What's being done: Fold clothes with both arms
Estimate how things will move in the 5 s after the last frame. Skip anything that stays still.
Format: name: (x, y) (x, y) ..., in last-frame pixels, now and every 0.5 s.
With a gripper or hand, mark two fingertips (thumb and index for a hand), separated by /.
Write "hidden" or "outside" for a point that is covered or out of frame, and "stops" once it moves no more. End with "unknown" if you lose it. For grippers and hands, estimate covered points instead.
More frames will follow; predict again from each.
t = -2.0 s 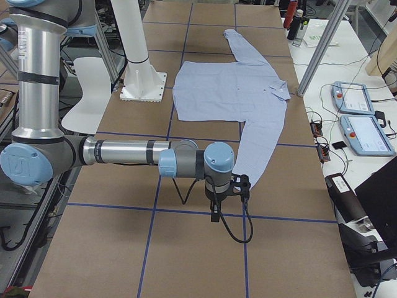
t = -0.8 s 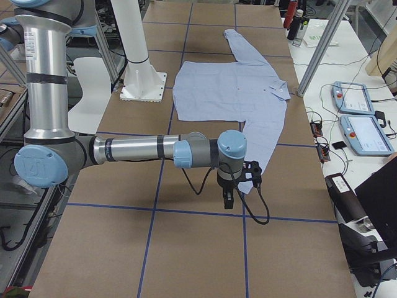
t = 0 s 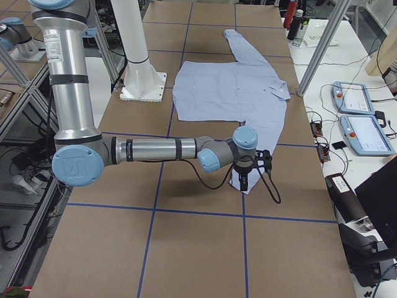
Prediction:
light blue shirt: (237, 99) (237, 99) (237, 99) (237, 99) (237, 99) (237, 99) (235, 96) (234, 92) (232, 89) stops
robot's right gripper: (241, 170)/(243, 189) (233, 172)/(234, 190) (232, 176)/(232, 193) (232, 178)/(233, 193) (233, 179)/(234, 188) (236, 179)/(236, 180) (245, 153)/(245, 153) (257, 106)/(257, 107) (261, 72)/(261, 72) (260, 59)/(260, 60) (254, 65)/(254, 65)

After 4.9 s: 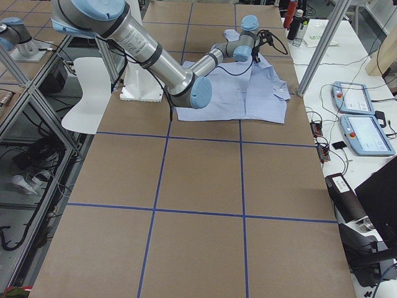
robot's right gripper: (255, 63)/(255, 63) (248, 73)/(248, 73) (245, 72)/(246, 73) (242, 65)/(247, 72) (249, 69)/(253, 77) (251, 75)/(253, 84) (250, 77)/(252, 86) (249, 75)/(251, 84) (247, 74)/(249, 83) (247, 73)/(249, 83) (246, 64)/(249, 74)

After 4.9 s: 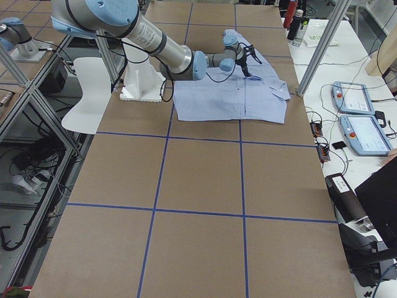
human hand: (384, 161)/(388, 153) outside outside outside outside outside (391, 158)/(392, 154) outside (391, 158)/(391, 154) (384, 162)/(388, 153) (382, 162)/(388, 152)
robot's left gripper: outside outside outside outside (234, 5)/(237, 9) (230, 20)/(234, 24) (229, 24)/(232, 28) (228, 27)/(230, 30) (227, 29)/(229, 32) stops
robot's right gripper: (246, 67)/(249, 76) (242, 55)/(245, 66) (239, 53)/(242, 63) (239, 49)/(240, 58) (239, 60)/(240, 70) (243, 75)/(246, 84) (244, 81)/(248, 92) stops

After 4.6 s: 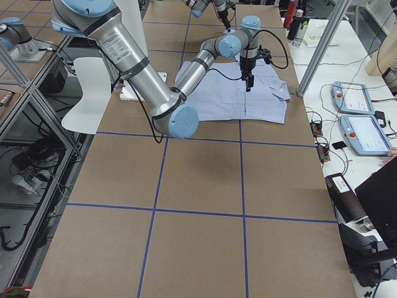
human hand: (382, 163)/(388, 153) (382, 162)/(388, 151) (383, 160)/(388, 149) (383, 160)/(387, 149) (385, 160)/(387, 151) (387, 159)/(389, 152) (389, 157)/(390, 151) (392, 155)/(392, 149) (389, 156)/(390, 148) (381, 159)/(386, 148) (381, 157)/(388, 146)
robot's left gripper: (227, 30)/(229, 32) (227, 31)/(228, 33) (228, 32)/(228, 32) (233, 26)/(233, 26) (251, 11)/(251, 11) (253, 21)/(253, 21) (257, 47)/(257, 47) (259, 57)/(259, 57) (264, 61)/(264, 61) (260, 73)/(260, 73) (248, 89)/(248, 89)
robot's right gripper: (243, 81)/(248, 92) (243, 82)/(248, 93) (243, 83)/(248, 93) (242, 87)/(246, 98) (241, 101)/(245, 112) (239, 118)/(245, 130) (239, 122)/(245, 135) (239, 123)/(245, 137) (239, 124)/(244, 137) (238, 127)/(243, 141) (237, 128)/(243, 142)

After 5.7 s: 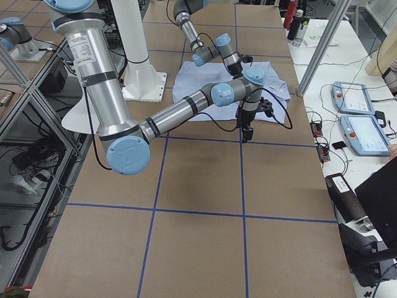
human hand: (388, 157)/(389, 148) (385, 157)/(388, 148) (383, 156)/(386, 148) (380, 156)/(385, 147) (379, 155)/(386, 146) outside outside outside outside outside outside
robot's left gripper: (244, 93)/(247, 94) (242, 92)/(246, 93) (234, 84)/(237, 86) (225, 63)/(226, 66) (222, 54)/(222, 58) stops
robot's right gripper: (238, 129)/(244, 142) (240, 130)/(245, 143) (235, 120)/(239, 135) (217, 108)/(218, 123) (195, 105)/(194, 118) (186, 108)/(185, 120) (181, 112)/(180, 122) (180, 113)/(179, 122) (178, 115)/(178, 120) stops

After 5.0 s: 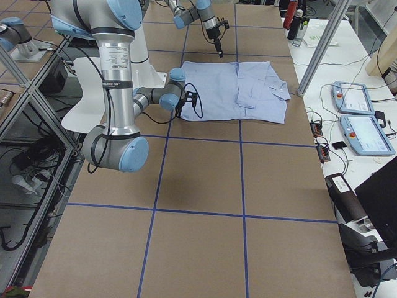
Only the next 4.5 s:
robot's left gripper: (222, 54)/(222, 58) (220, 54)/(221, 58) (209, 54)/(210, 58) (194, 56)/(196, 62) (185, 60)/(187, 66) stops
robot's right gripper: (179, 117)/(179, 118) (182, 115)/(181, 116) (183, 110)/(183, 110) (184, 108)/(184, 108) stops

